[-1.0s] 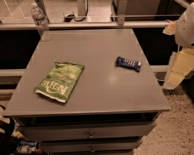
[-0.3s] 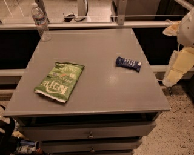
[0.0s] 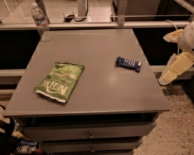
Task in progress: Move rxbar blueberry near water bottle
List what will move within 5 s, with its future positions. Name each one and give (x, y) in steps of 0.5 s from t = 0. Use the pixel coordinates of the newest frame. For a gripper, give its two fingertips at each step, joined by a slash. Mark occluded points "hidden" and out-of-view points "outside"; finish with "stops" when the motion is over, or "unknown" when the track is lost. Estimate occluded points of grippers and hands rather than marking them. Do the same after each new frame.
robot gripper: (161, 83)/(164, 38) (152, 79)/(160, 40) (145, 78)/(155, 42) (142, 77)/(152, 43) (139, 77)/(148, 46) (136, 78)/(145, 48) (132, 79)/(140, 52) (129, 78)/(137, 54) (127, 75)/(133, 56) (127, 70)/(130, 59) (127, 68)/(129, 59)

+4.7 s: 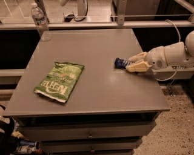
dark blue rxbar blueberry bar: (127, 65) (128, 65) (128, 56) (126, 42) (116, 32) (103, 27) (85, 26) (83, 28) (78, 29) (72, 29) (65, 28)
robot gripper: (127, 68)/(129, 60) (127, 67)/(129, 59) (127, 58)/(129, 51) (125, 44)/(128, 38) (115, 34)/(118, 28) (102, 29)/(105, 23) (85, 28)/(87, 23) (83, 30)/(85, 25) (77, 31)/(79, 26) (70, 31)/(73, 26) (64, 30)/(66, 25)

